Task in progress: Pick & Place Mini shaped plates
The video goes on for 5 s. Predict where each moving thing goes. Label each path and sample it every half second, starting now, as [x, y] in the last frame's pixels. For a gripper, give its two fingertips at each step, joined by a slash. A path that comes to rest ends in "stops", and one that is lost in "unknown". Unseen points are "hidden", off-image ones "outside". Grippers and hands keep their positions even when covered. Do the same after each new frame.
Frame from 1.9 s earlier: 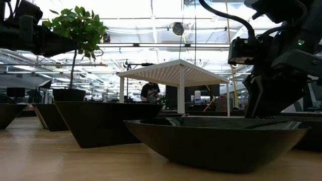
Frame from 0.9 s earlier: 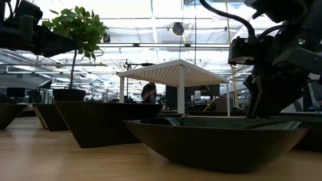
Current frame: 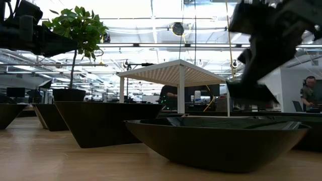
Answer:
small black plate: [252, 94] [219, 50] [186, 25] [183, 43] hidden hidden hidden hidden hidden hidden hidden
robot's right gripper: [240, 85]/[240, 85] [219, 48]/[219, 48] [184, 19]/[184, 19] [183, 39]/[183, 39] [190, 66]/[190, 66] [190, 71]/[191, 71] [190, 59]/[192, 61] outside/[187, 5] [222, 1]/[217, 11] [205, 95]/[204, 96] [211, 120]/[212, 120]

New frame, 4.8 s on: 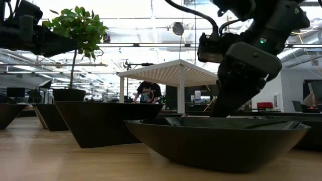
small black plate: hidden hidden hidden hidden [213, 107] [208, 39] [193, 30] [185, 43] hidden hidden hidden
robot's right gripper: [212, 118]/[212, 118] [212, 121]/[212, 121] [211, 120]/[211, 120] [211, 120]/[211, 120] [211, 100]/[211, 100] [210, 33]/[210, 33] [198, 30]/[198, 30] [186, 37]/[186, 37] [192, 64]/[192, 64] [192, 66]/[192, 66] [193, 57]/[196, 59]

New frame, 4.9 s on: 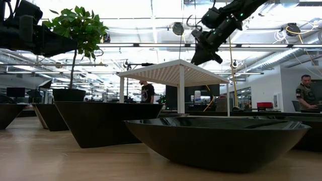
robot's left gripper: [80, 46]/[78, 43] [80, 46]/[79, 43] [80, 46]/[79, 43] [80, 46]/[79, 43] [80, 46]/[79, 43] [80, 46]/[79, 44] [80, 46]/[79, 44] [80, 46]/[79, 44] [80, 46]/[79, 43] [79, 38]/[78, 28] [75, 69]/[80, 60]
robot's right gripper: [192, 62]/[194, 64] [220, 34]/[222, 36] [264, 23]/[264, 24] [251, 32]/[251, 32] [248, 39]/[248, 39] [258, 29]/[258, 29] [264, 32]/[264, 32] [261, 40]/[261, 40] stops

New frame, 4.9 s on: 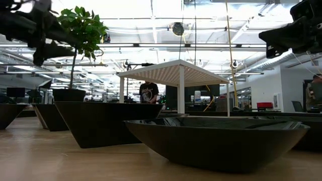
deep black mini dish: hidden hidden hidden hidden [105, 53] [138, 15] [159, 54] [163, 64] [163, 66] hidden hidden
robot's left gripper: [79, 55]/[82, 45] [58, 109]/[64, 106] [53, 114]/[59, 112] [60, 111]/[60, 111] [93, 65]/[93, 65] [138, 8]/[138, 7] [157, 54]/[157, 54] [159, 63]/[159, 63] [157, 64]/[158, 63] [139, 45]/[142, 43] [59, 59]/[65, 57]

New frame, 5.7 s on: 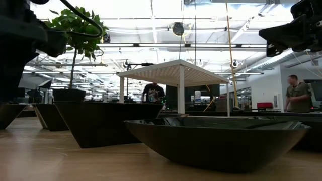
flared black mini dish: [2, 116] [2, 116] [2, 116] [4, 115] [7, 112] [33, 85] [104, 37] [163, 21] [164, 44] [164, 61] [162, 65]
angular black mini dish: [62, 117] [62, 117] [62, 117] [63, 117] [65, 117] [70, 117] stops
robot's left gripper: [3, 103]/[7, 103] [3, 105]/outside [3, 114]/outside [4, 126]/[3, 126] [14, 112]/[14, 112] [31, 86]/[31, 86] [114, 26]/[114, 26] [158, 23]/[158, 23] [163, 56]/[163, 56] [156, 61]/[156, 60] [157, 58]/[160, 57]

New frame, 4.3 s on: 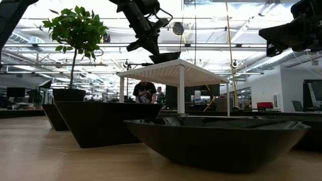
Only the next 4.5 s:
flared black mini dish: [165, 58] [163, 65] stops
angular black mini dish: [70, 117] [70, 117] [70, 117] [70, 117] [70, 117] [68, 116] [68, 116] [72, 102] [144, 17] [157, 36]
robot's left gripper: [159, 57]/[159, 57] [157, 59]/[158, 59] [148, 45]/[152, 42] [104, 51]/[108, 47] [75, 99]/[78, 99] [70, 116]/[74, 116] [70, 116]/[72, 116] [76, 97]/[76, 97] [138, 22]/[138, 22] [152, 37]/[152, 37]

